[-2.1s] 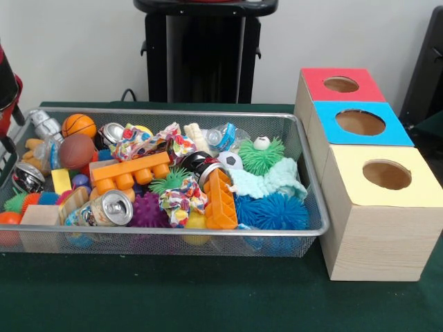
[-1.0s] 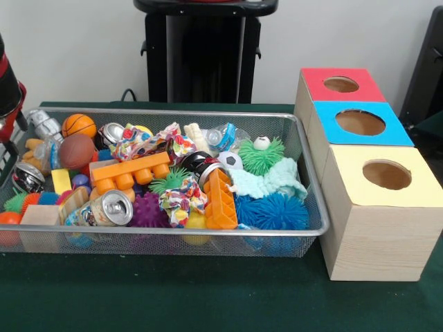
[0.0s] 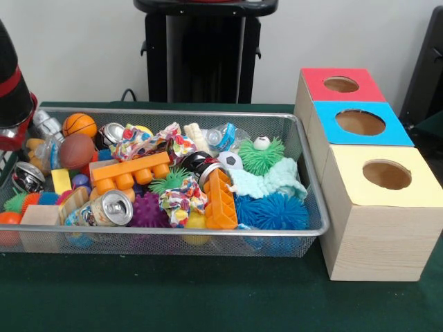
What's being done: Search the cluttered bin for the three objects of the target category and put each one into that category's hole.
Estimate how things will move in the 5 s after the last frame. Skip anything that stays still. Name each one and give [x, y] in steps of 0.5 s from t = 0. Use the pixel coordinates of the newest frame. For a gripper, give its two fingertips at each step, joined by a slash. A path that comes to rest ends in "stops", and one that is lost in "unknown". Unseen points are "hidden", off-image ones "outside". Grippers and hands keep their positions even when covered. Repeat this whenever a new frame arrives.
small tan plush bear: [37, 156] [37, 155] [39, 151] [46, 136] [82, 113] [120, 107] [154, 118] [205, 97] [253, 70] [295, 60] [320, 59]
brown toy football: [76, 151] [76, 151] [76, 151] [77, 151] [61, 160] [29, 179] stops
orange toy basketball: [80, 129] [80, 129] [82, 127] [94, 120] [112, 111] [79, 131] [82, 138] stops
white and grey checked cloth: [47, 127] [47, 126] [49, 124] [64, 115] [90, 95] [133, 98] [138, 107] [143, 107] stops
crushed clear plastic bottle: [51, 154] [52, 153] [52, 151] [51, 149] [47, 144] [49, 153] stops
robot gripper: [25, 160]/[35, 136] [26, 159]/[36, 137] [33, 148]/[37, 138] [42, 131]/[45, 122] [70, 108]/[74, 99] [106, 102]/[110, 94] [140, 113]/[143, 105] [190, 93]/[192, 86] [236, 67]/[238, 61] [277, 58]/[278, 51] [302, 57]/[302, 50]

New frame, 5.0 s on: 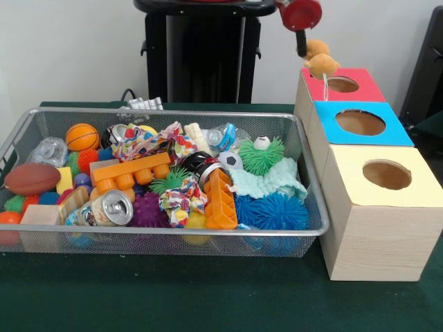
small tan plush bear: [320, 59] [314, 72] [309, 79] [307, 76] [314, 71] [333, 77] [344, 81] stops
robot gripper: [302, 57]/[302, 50] [298, 67]/[299, 61] [295, 73]/[296, 67] [293, 71]/[295, 65] [302, 66]/[304, 60] [326, 74]/[327, 69] [341, 82]/[342, 76] stops

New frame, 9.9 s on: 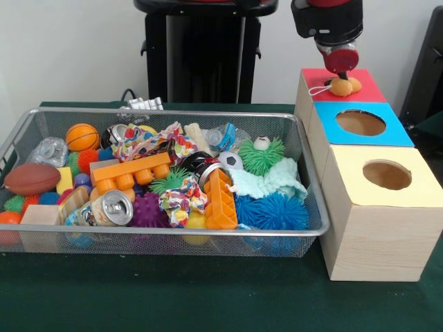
small tan plush bear: [345, 86] [345, 86] [345, 86] [345, 86] [344, 86] [344, 85] [344, 84] [342, 80] [339, 77] [341, 79] [342, 81]
robot gripper: [346, 91]/[344, 78] [346, 89]/[344, 77] [345, 88]/[343, 76] [345, 87]/[343, 76] [345, 86]/[343, 75] [344, 85]/[342, 73] [342, 81]/[340, 70] [337, 76]/[334, 66] [331, 74]/[329, 64] [322, 76]/[320, 65] [313, 77]/[312, 65]

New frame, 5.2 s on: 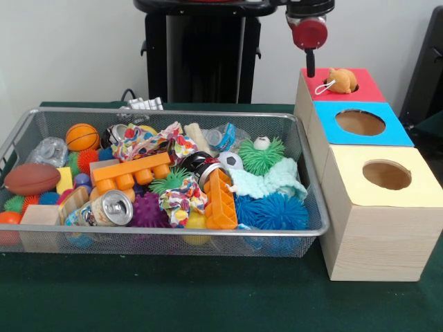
robot gripper: [311, 77]/[310, 65] [320, 67]/[318, 56] [334, 57]/[333, 46] [301, 75]/[303, 65] [260, 96]/[267, 88] [265, 96]/[274, 87] [302, 86]/[312, 71] [335, 53]/[341, 49] [336, 47]/[342, 43] [334, 62]/[339, 58] [333, 74]/[339, 69]

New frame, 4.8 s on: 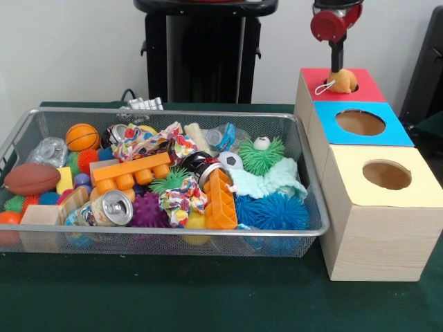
robot gripper: [335, 72]/[341, 68] [331, 76]/[337, 72] [327, 84]/[331, 80] [327, 91]/[331, 87] [327, 90]/[331, 86] [325, 83]/[329, 79] [314, 71]/[318, 67] [289, 79]/[295, 75] [247, 98]/[254, 93] [208, 111]/[215, 106] [173, 118]/[182, 113]

